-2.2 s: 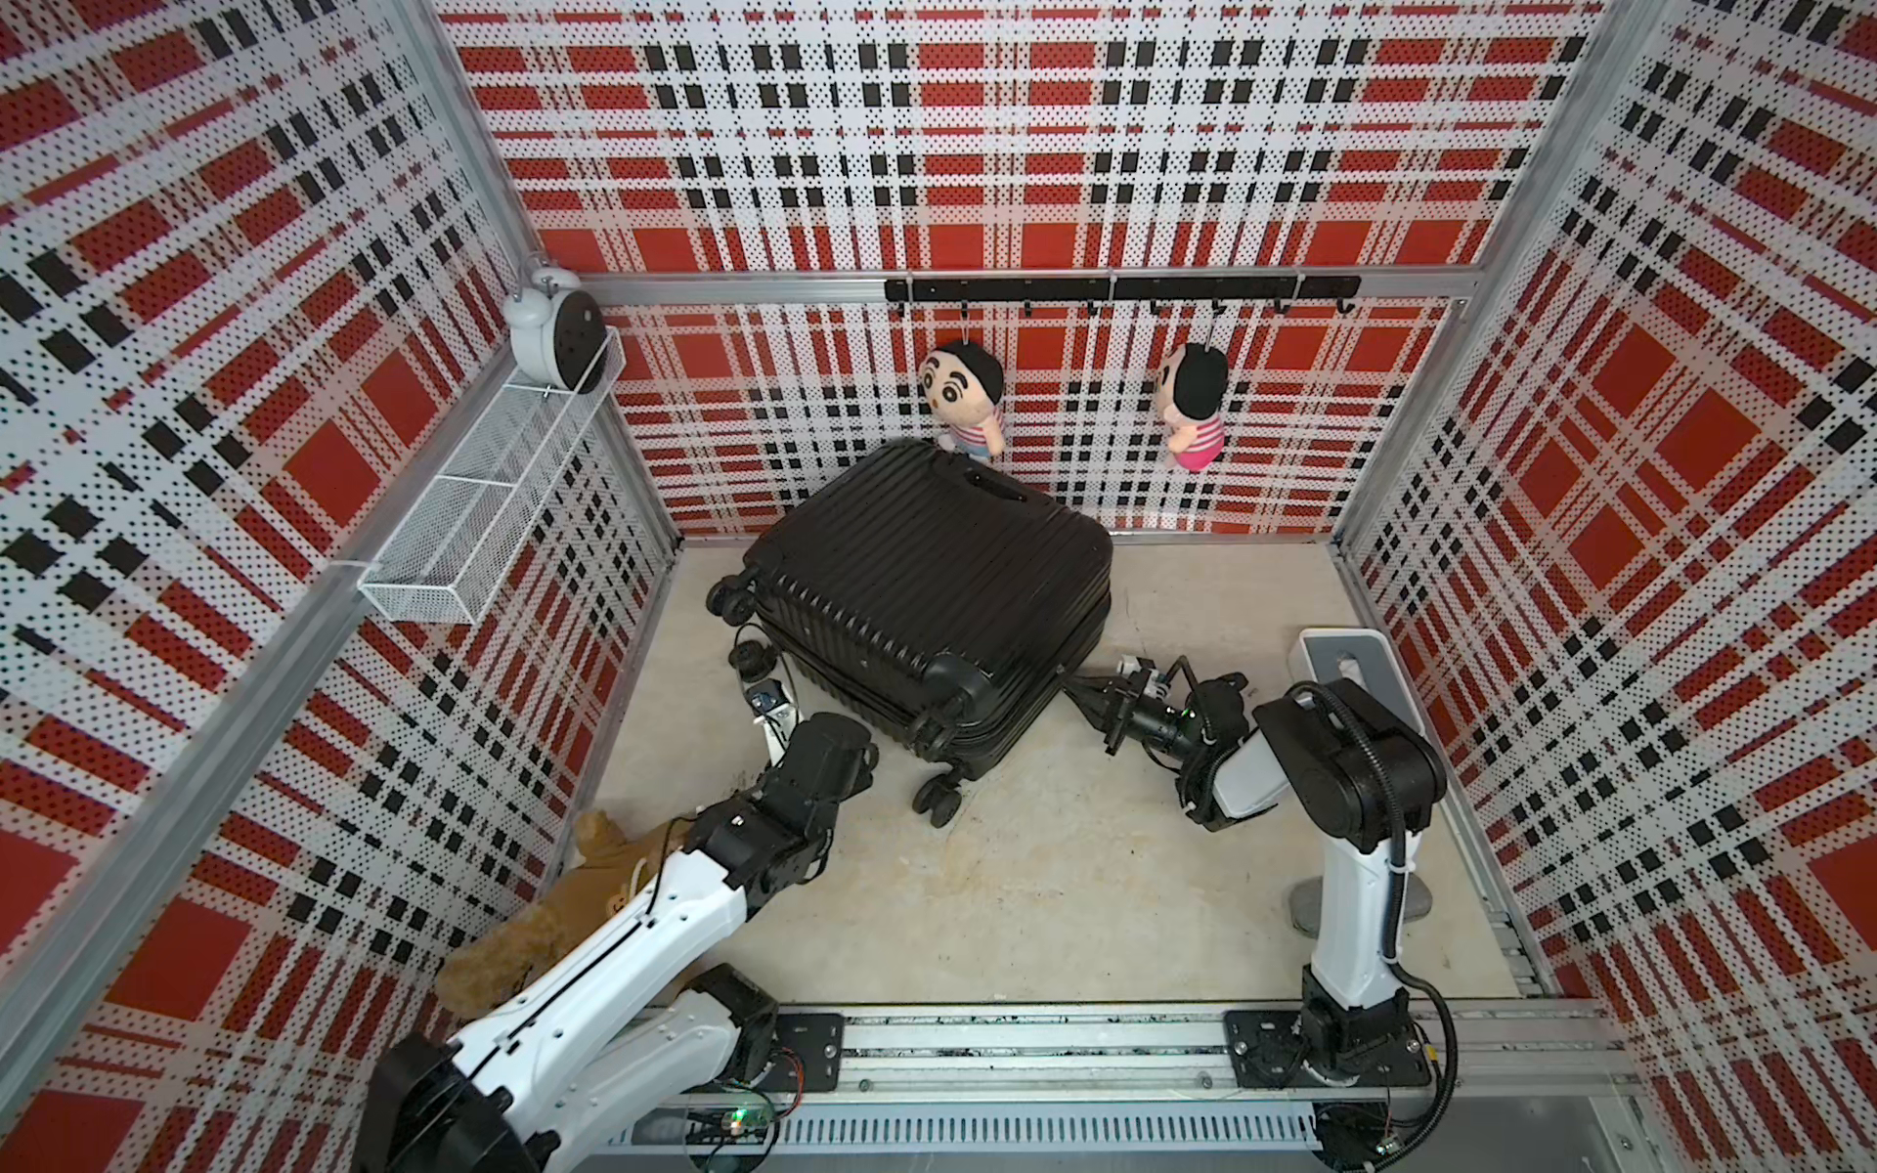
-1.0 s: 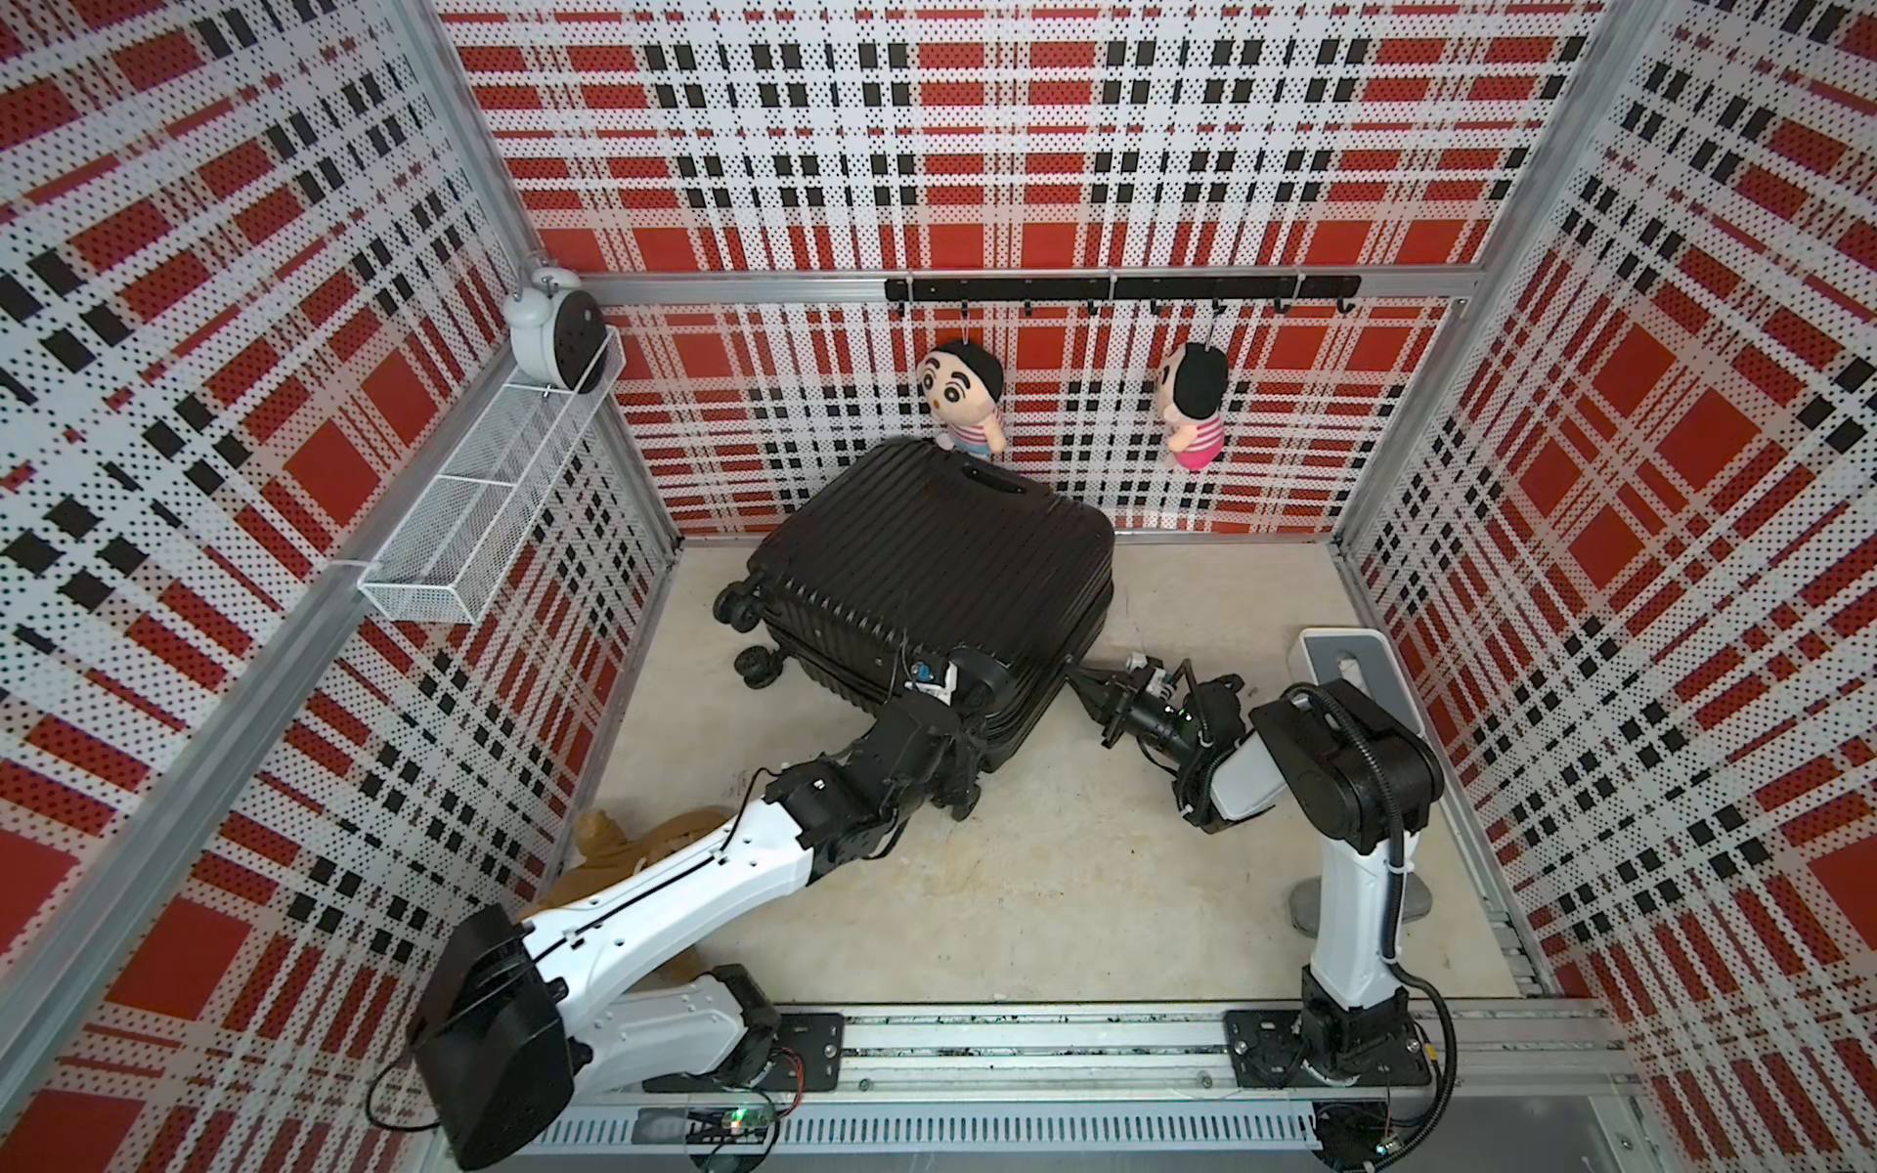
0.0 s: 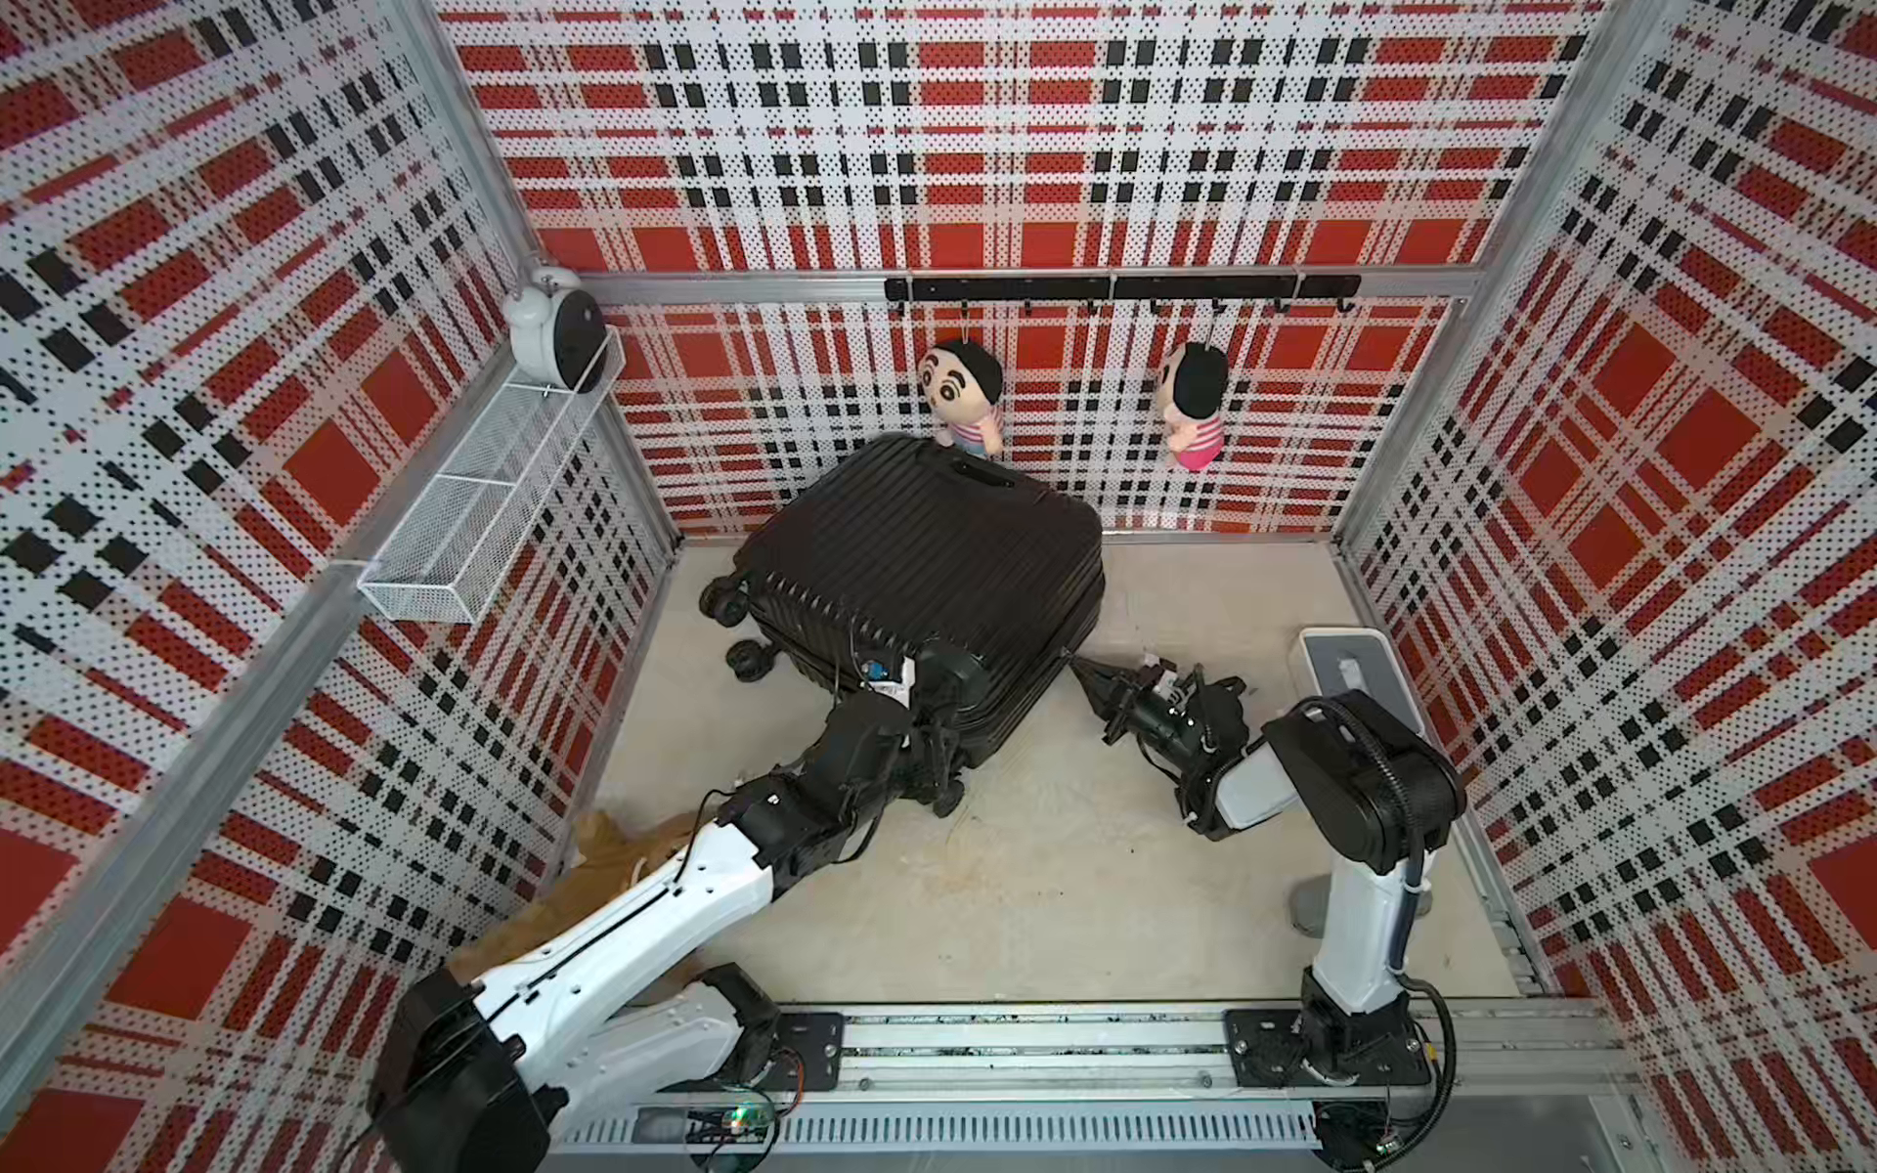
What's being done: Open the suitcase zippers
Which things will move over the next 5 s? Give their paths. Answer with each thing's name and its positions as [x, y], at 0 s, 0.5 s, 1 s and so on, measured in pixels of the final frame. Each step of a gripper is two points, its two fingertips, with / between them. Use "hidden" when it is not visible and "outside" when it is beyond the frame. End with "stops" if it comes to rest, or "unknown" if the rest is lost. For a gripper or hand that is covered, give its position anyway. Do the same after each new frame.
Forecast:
black hard-shell suitcase: [918, 595] [889, 600] [859, 605] [847, 608] [845, 610] [845, 610] [845, 611] [845, 612] [847, 614] [855, 621] [861, 629]
robot's left gripper: [913, 738]/[946, 737] [893, 745]/[926, 743] [873, 750]/[906, 747] [870, 753]/[903, 751] [870, 753]/[904, 751] [870, 753]/[904, 751] [870, 753]/[904, 751] [871, 754]/[905, 752] [877, 757]/[911, 755] [886, 772]/[920, 772] [872, 795]/[906, 795]
robot's right gripper: [1077, 658]/[1076, 660] [1060, 662]/[1048, 695] [1033, 650]/[1062, 680] [1018, 694]/[1048, 674] [1000, 686]/[1018, 669] [989, 674]/[1002, 660] [991, 670]/[993, 668] [1001, 666]/[1003, 664] [1017, 664]/[1018, 662] [1037, 667]/[1038, 666] [1086, 654]/[1086, 652]

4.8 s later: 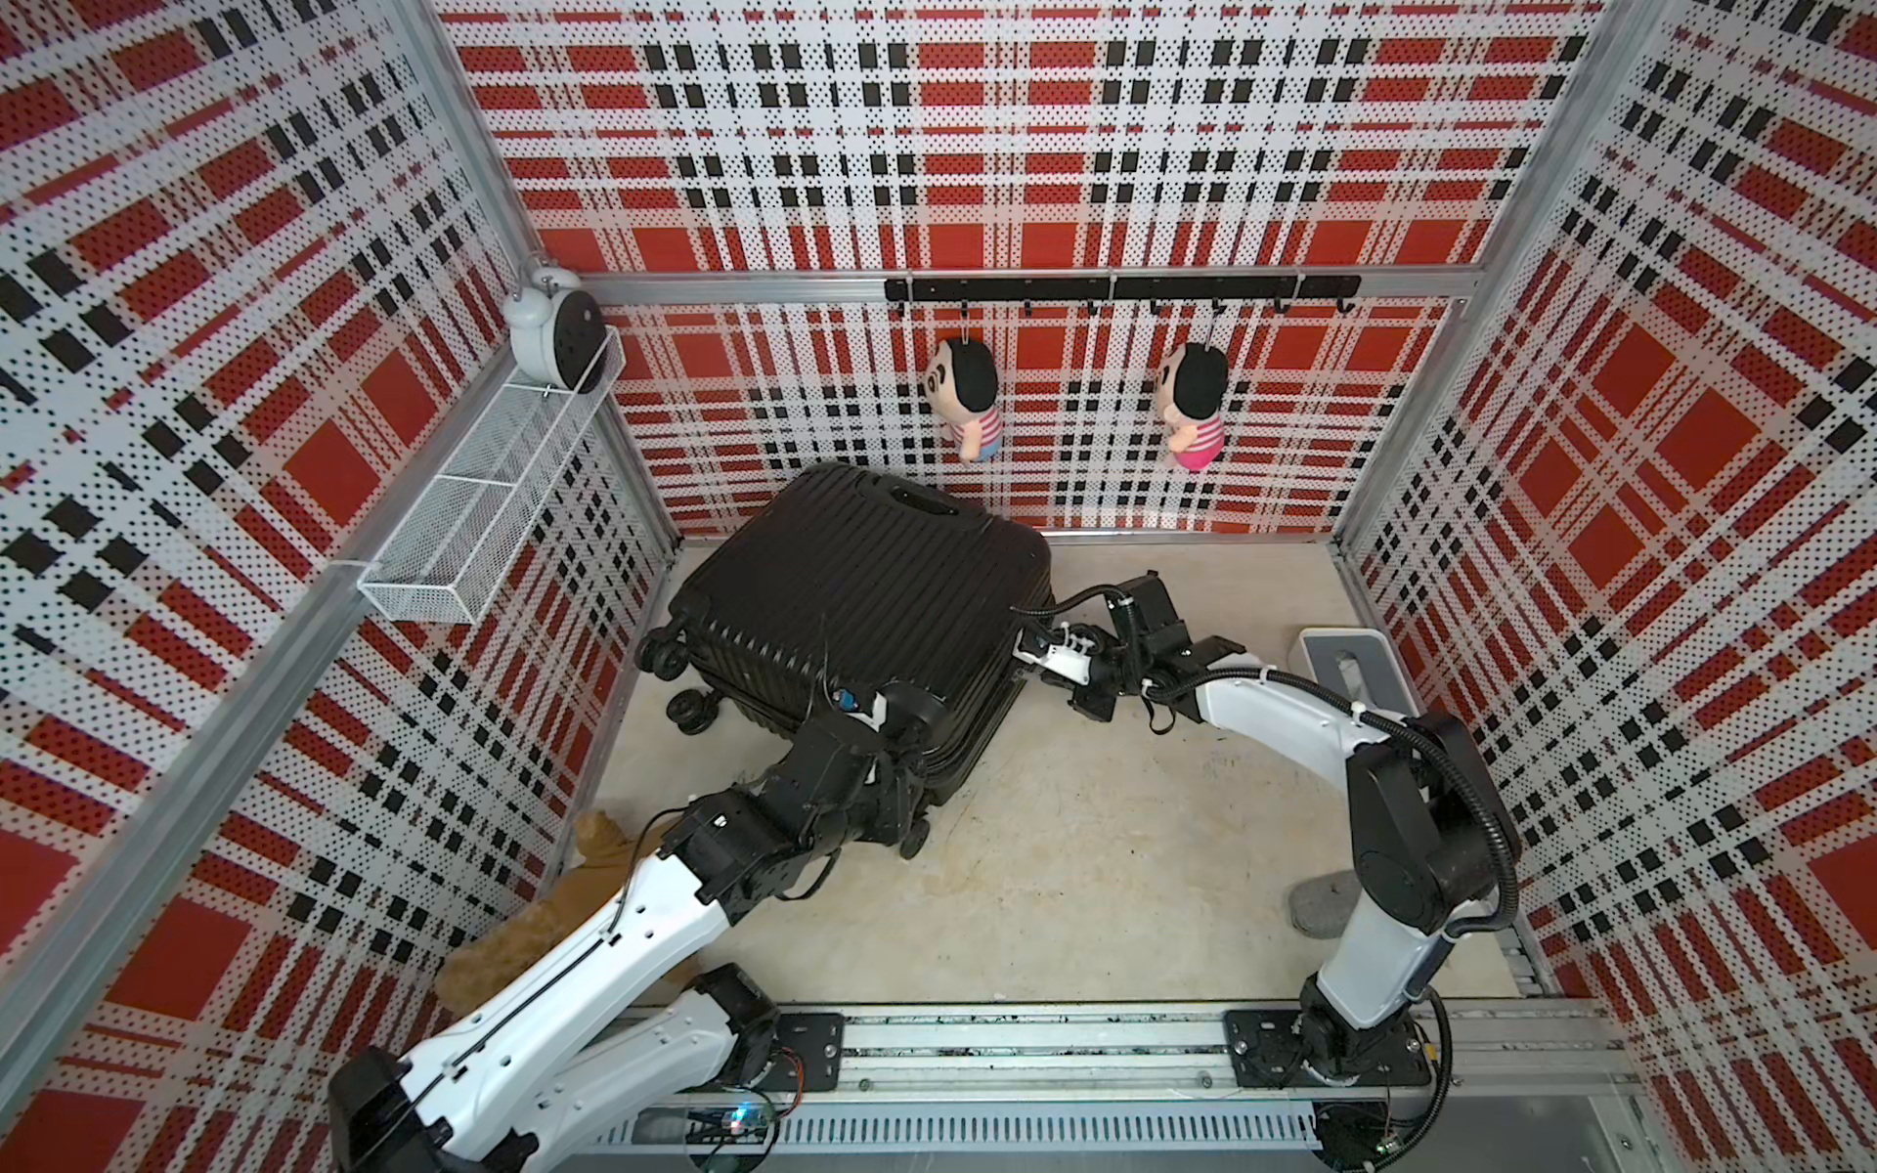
black hard-shell suitcase: [862, 628] [858, 630] [854, 633] [850, 633] [850, 633] [845, 633] [845, 633] [859, 636] [980, 625] [980, 651] [968, 659]
robot's left gripper: [881, 786]/[915, 786] [868, 796]/[903, 797] [857, 800]/[892, 801] [853, 802]/[888, 804] [853, 802]/[887, 804] [851, 802]/[885, 803] [851, 802]/[885, 803] [858, 807]/[892, 808] [871, 765]/[902, 764] [723, 711]/[725, 710] [854, 686]/[894, 671]
robot's right gripper: [1050, 676]/[1050, 674] [1068, 644]/[1075, 632] [1036, 695]/[1062, 664] [1008, 753]/[1037, 718] [984, 723]/[1017, 690] [1000, 700]/[1008, 693] [1011, 698]/[1013, 696] [1068, 658]/[1070, 657] [1155, 712]/[1157, 711] [1047, 823]/[1048, 821] [999, 836]/[1001, 834]

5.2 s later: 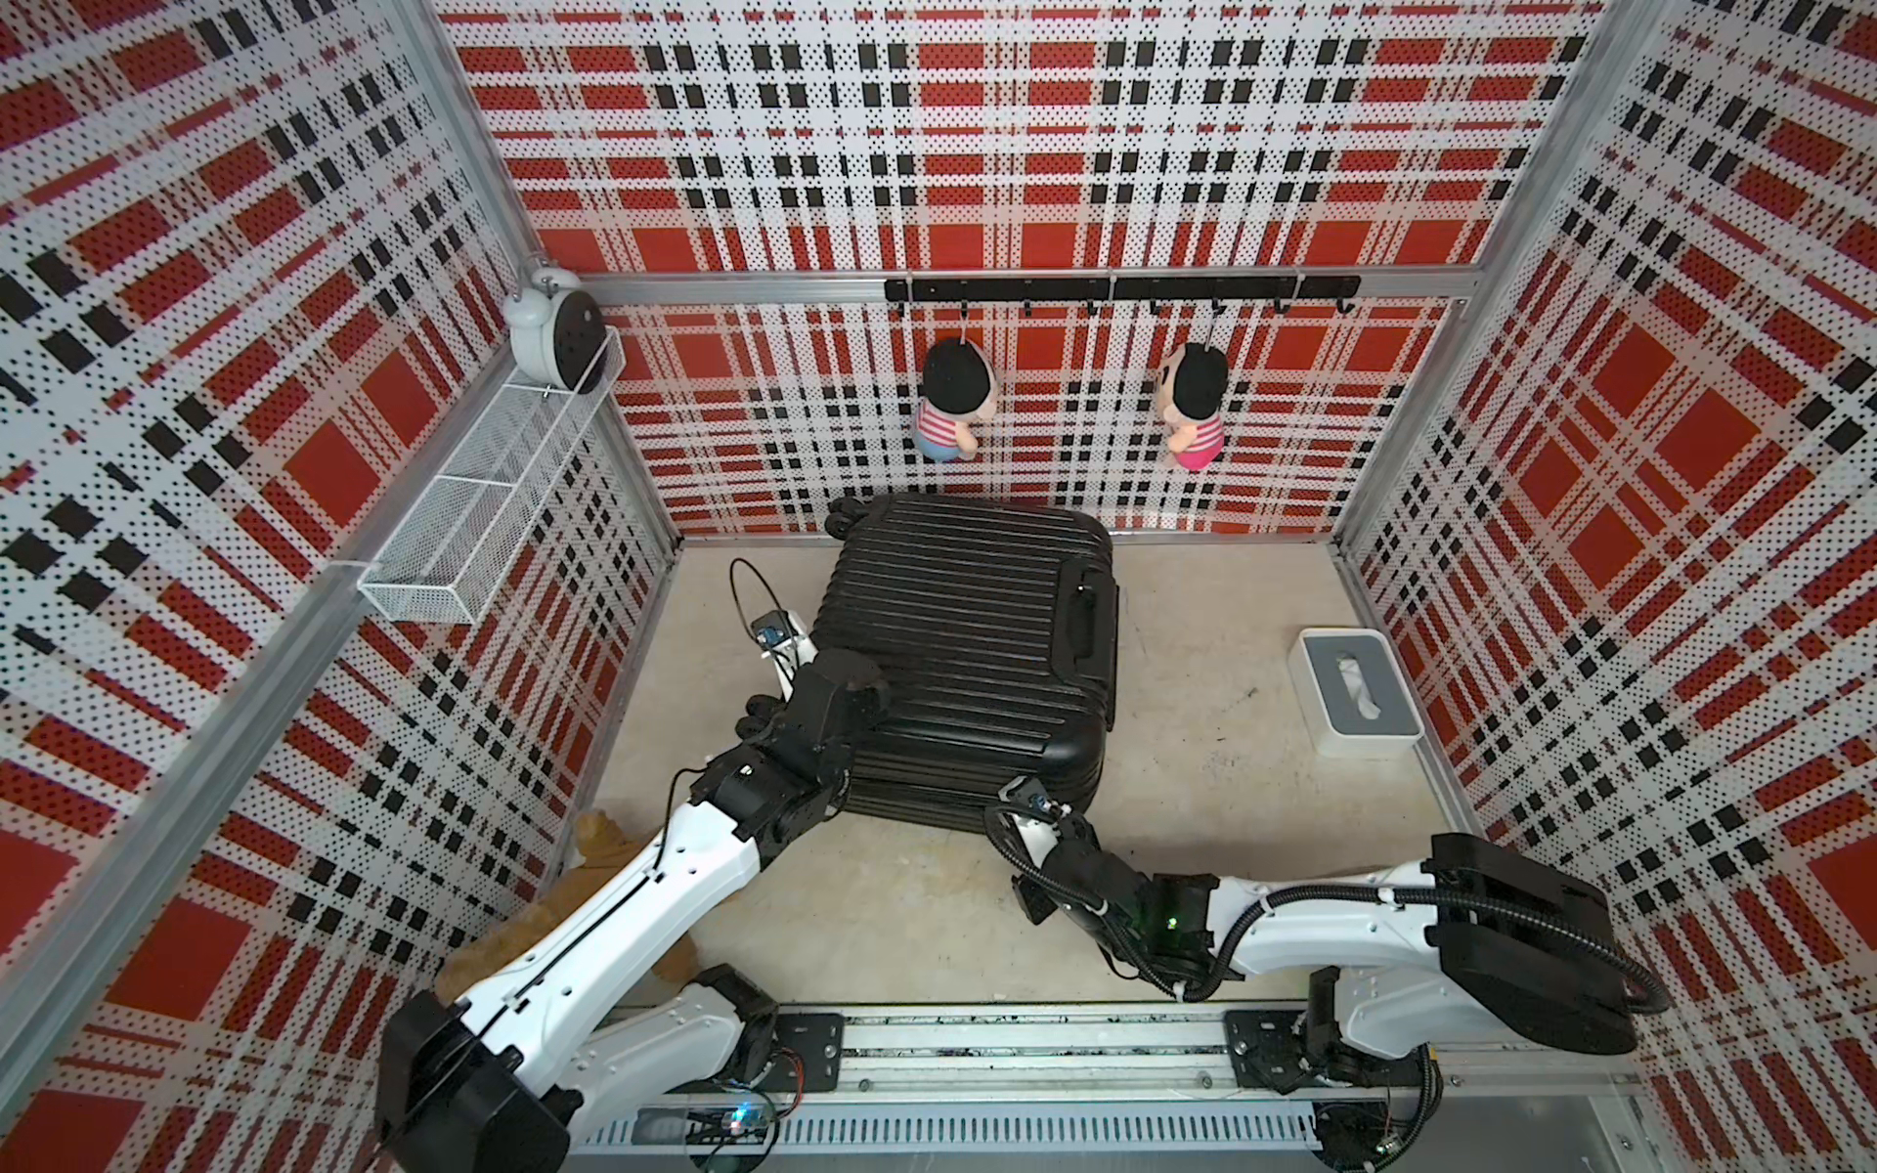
black hard-shell suitcase: [962, 663] [964, 660] [984, 657] [1002, 654] [997, 653] [973, 647] [936, 642] [941, 642] [956, 641] stops
robot's left gripper: [832, 687]/[861, 671] [827, 679]/[854, 662] [824, 685]/[849, 668] [804, 731]/[864, 693] [770, 837]/[821, 785] [747, 750]/[781, 701] [936, 660]/[985, 641] [910, 661]/[950, 644] [887, 647]/[925, 630] [847, 652]/[899, 625] [715, 800]/[771, 737]
robot's right gripper: [1009, 830]/[1011, 829] [1072, 839]/[1074, 838] [1156, 802]/[1159, 802] [1153, 795]/[1155, 795] [1145, 794]/[1147, 793] [1103, 805]/[1104, 805] [1001, 827]/[1002, 826] [1048, 809]/[1049, 808] [1078, 797]/[1080, 796] [1093, 784]/[1094, 783] [1090, 783]/[1092, 782]

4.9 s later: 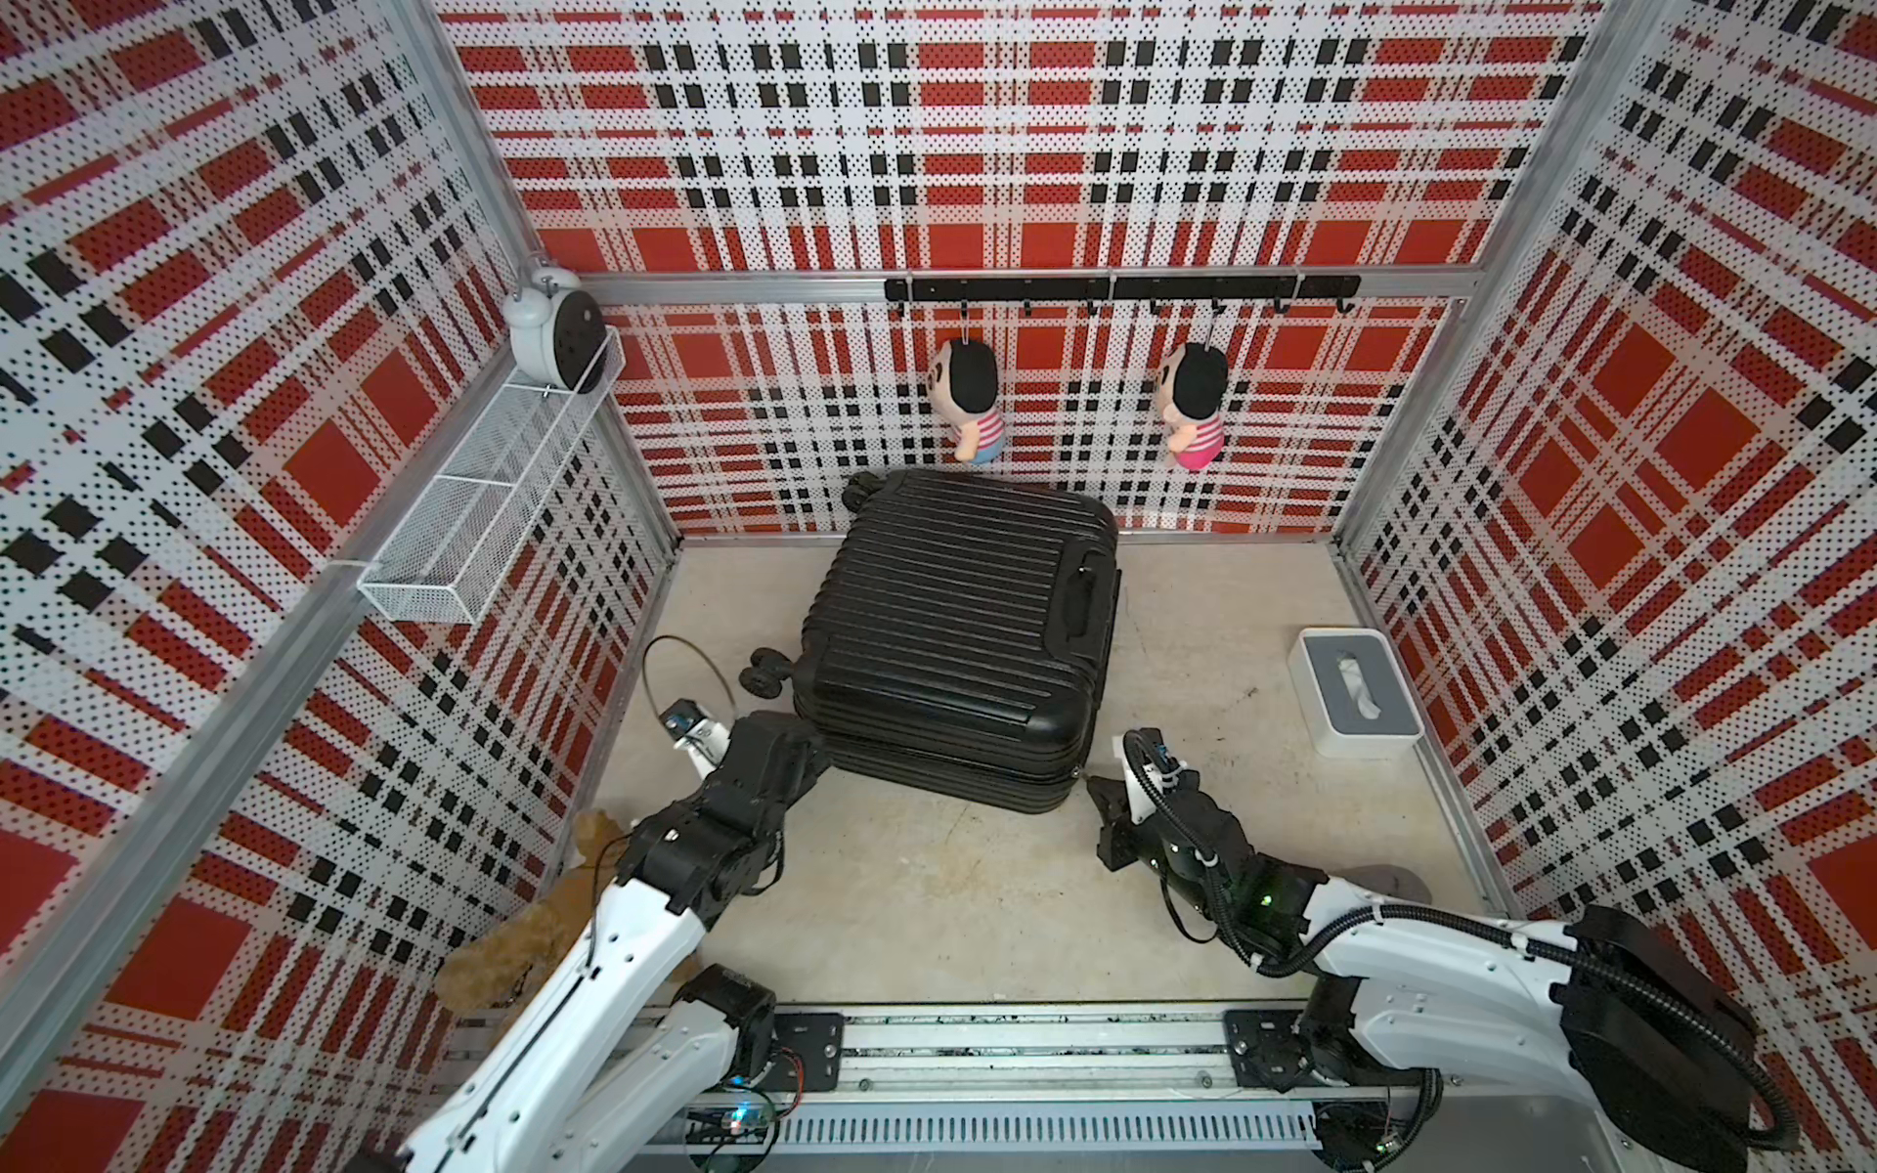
black hard-shell suitcase: [959, 636] [956, 635] [953, 633] [952, 633] [945, 635] [939, 647] [940, 644] [933, 644] [925, 648] [954, 671] [959, 674]
robot's left gripper: [734, 789]/[797, 732] [711, 722]/[748, 651] [744, 705]/[768, 635] [767, 685]/[786, 629] [774, 664]/[787, 633] [755, 674]/[770, 645] [759, 675]/[774, 646] [750, 663]/[764, 632] [737, 658]/[754, 629] [651, 607]/[718, 559] [1022, 606]/[1094, 620]
robot's right gripper: [1091, 783]/[1093, 782] [1087, 783]/[1089, 782] [1081, 784]/[1082, 783] [1074, 784]/[1076, 783] [1073, 785]/[1074, 784] [1082, 790]/[1083, 788] [1106, 724]/[1107, 723] [1096, 650]/[1098, 650] [1102, 696]/[1103, 696] [1124, 753]/[1126, 752] [1118, 755]/[1119, 755]

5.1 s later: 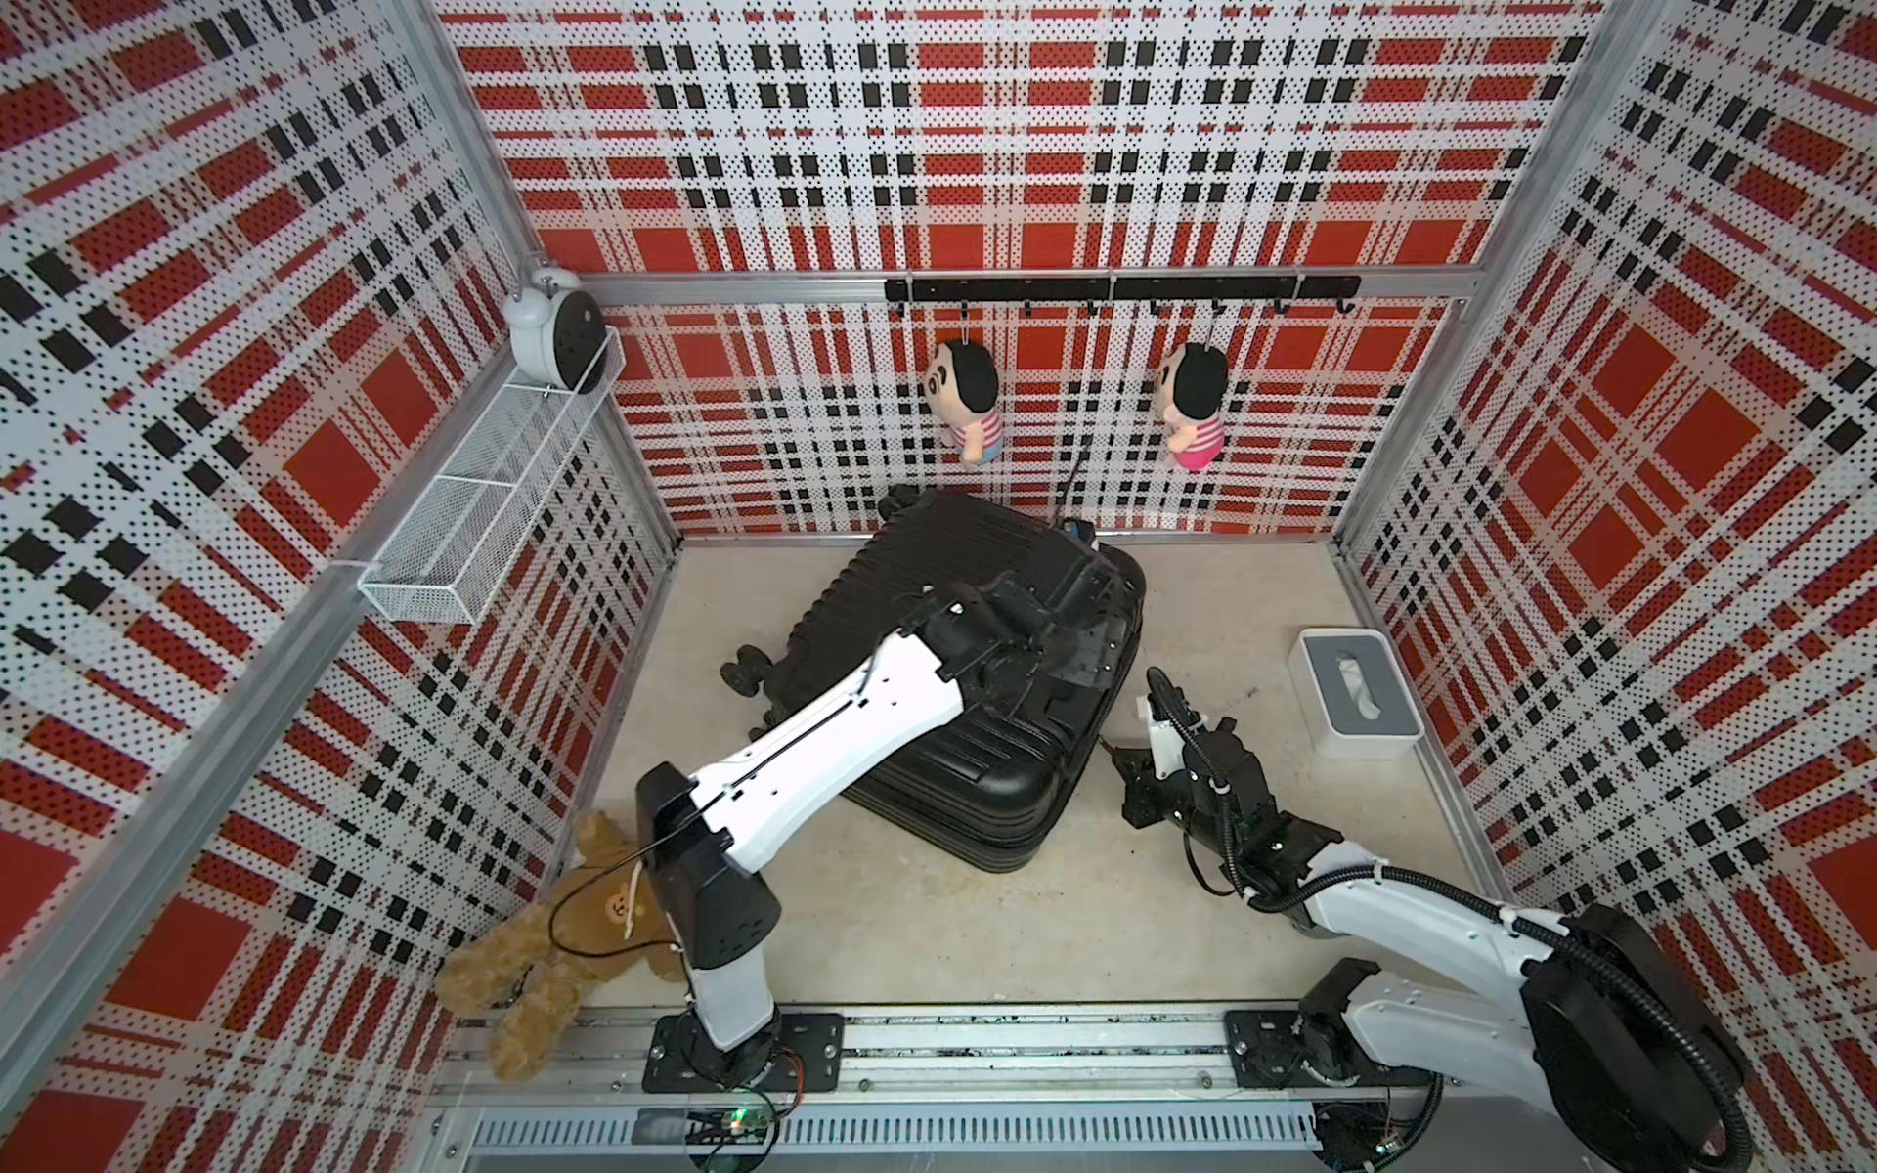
black hard-shell suitcase: [959, 674] [959, 674] [959, 674] [957, 673] [943, 676] [910, 689] [883, 695] stops
robot's left gripper: [1043, 625]/[1110, 641] [1062, 642]/[1107, 659] [1086, 663]/[1118, 677] [1089, 677]/[1099, 681] [1064, 689]/[1080, 696] [1024, 719]/[1040, 727] [994, 720]/[1010, 726] stops
robot's right gripper: [1116, 755]/[1118, 755] [1115, 754]/[1117, 754] [1115, 754]/[1116, 753] [1116, 752]/[1118, 752] [1139, 705]/[1141, 705] [1195, 655]/[1196, 655] [1125, 692]/[1167, 681] [1075, 709]/[1104, 683] [1072, 697]/[1086, 682] [1067, 744]/[1090, 728] [1056, 698]/[1076, 681]

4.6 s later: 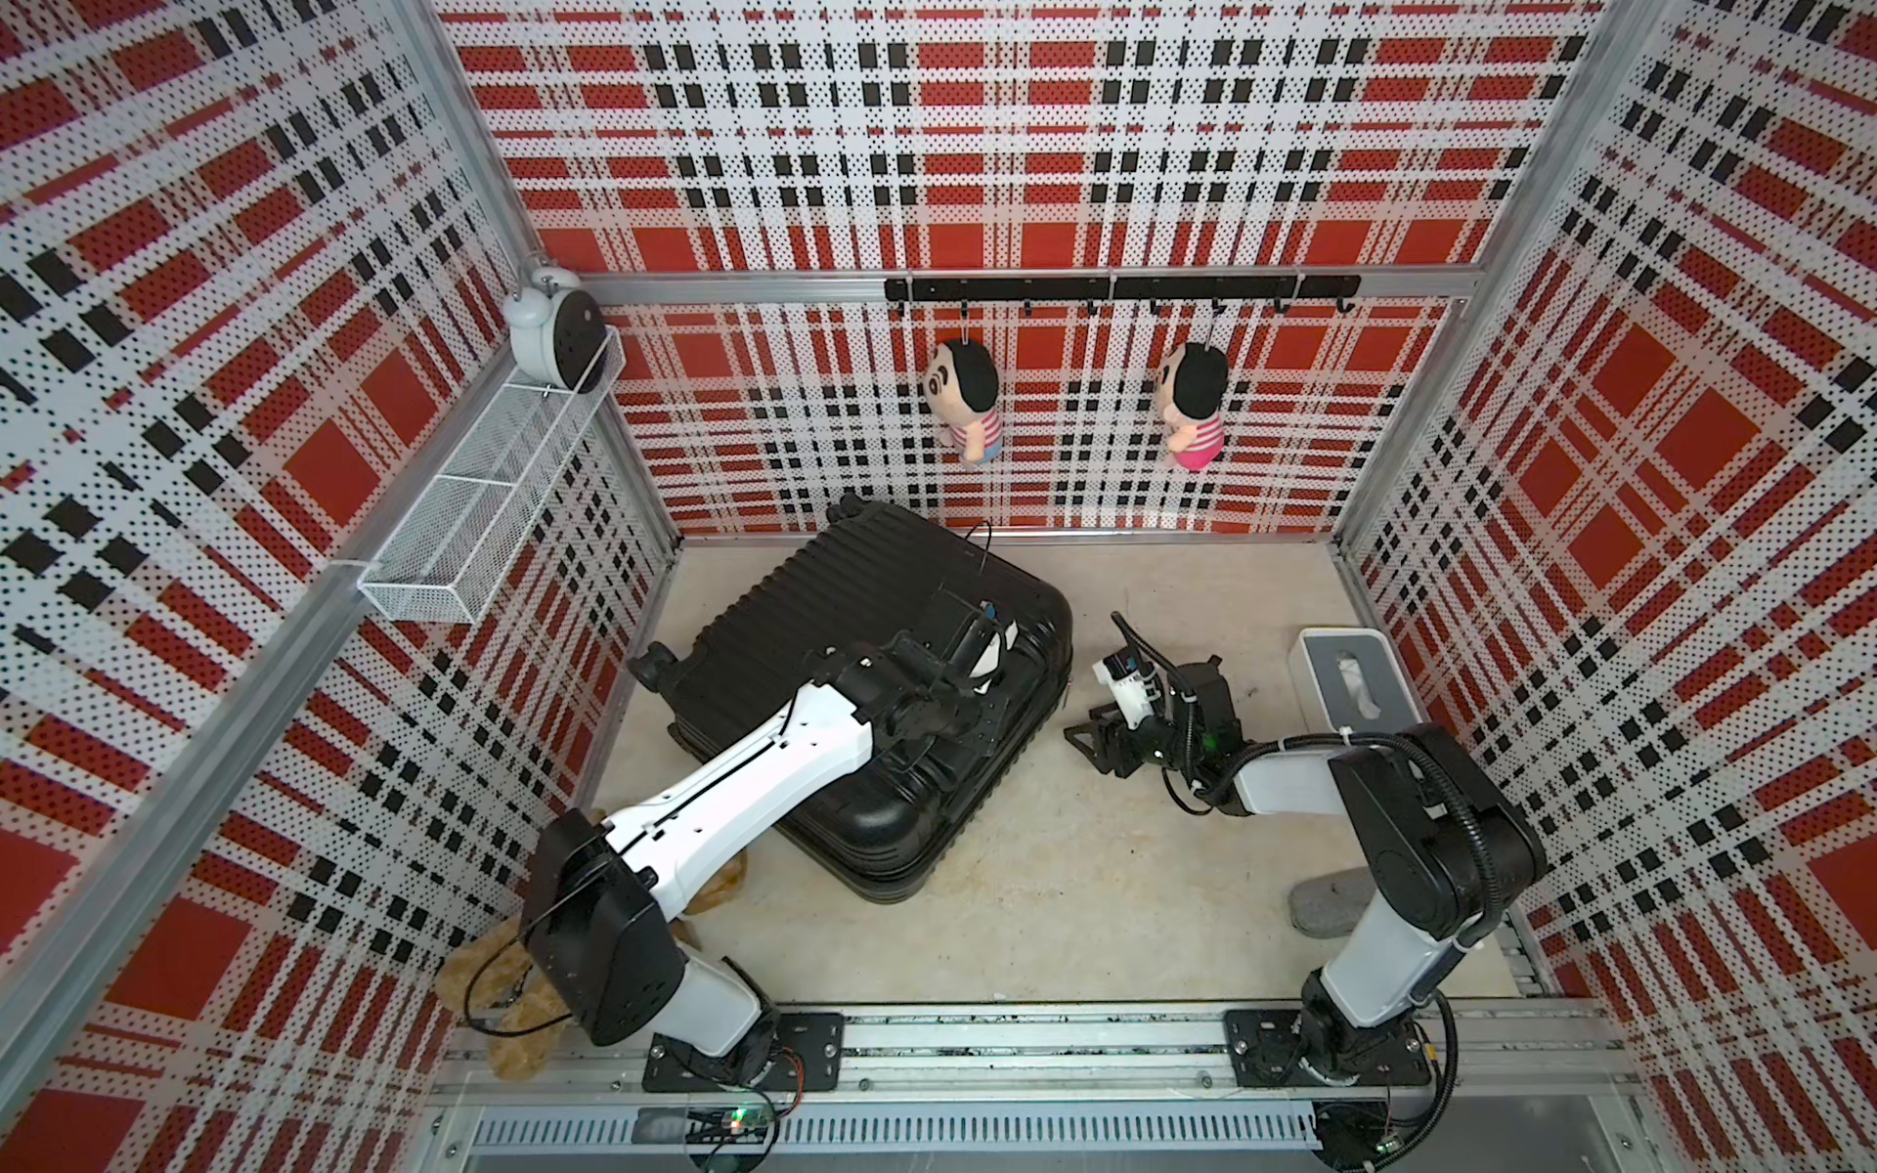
black hard-shell suitcase: [871, 692] [868, 692] [861, 695] [857, 695] [856, 695] [890, 689] [914, 675] [896, 666] [867, 665] [850, 663] [852, 661]
robot's left gripper: [984, 713]/[1000, 719] [984, 713]/[1000, 719] [980, 712]/[997, 717] [979, 711]/[996, 717] [978, 711]/[995, 717] [997, 718]/[1013, 723] [983, 688]/[1042, 702] [751, 723]/[827, 686] [762, 765]/[816, 721] [756, 775]/[788, 730] [767, 764]/[792, 724]
robot's right gripper: [1064, 735]/[1089, 718] [1053, 696]/[1069, 681] [1054, 688]/[1067, 678] [1049, 690]/[1062, 679] [1051, 687]/[1052, 685] [1096, 704]/[1098, 703] [1070, 777]/[1071, 775] [1017, 836]/[1018, 834] [874, 852]/[876, 850] stops

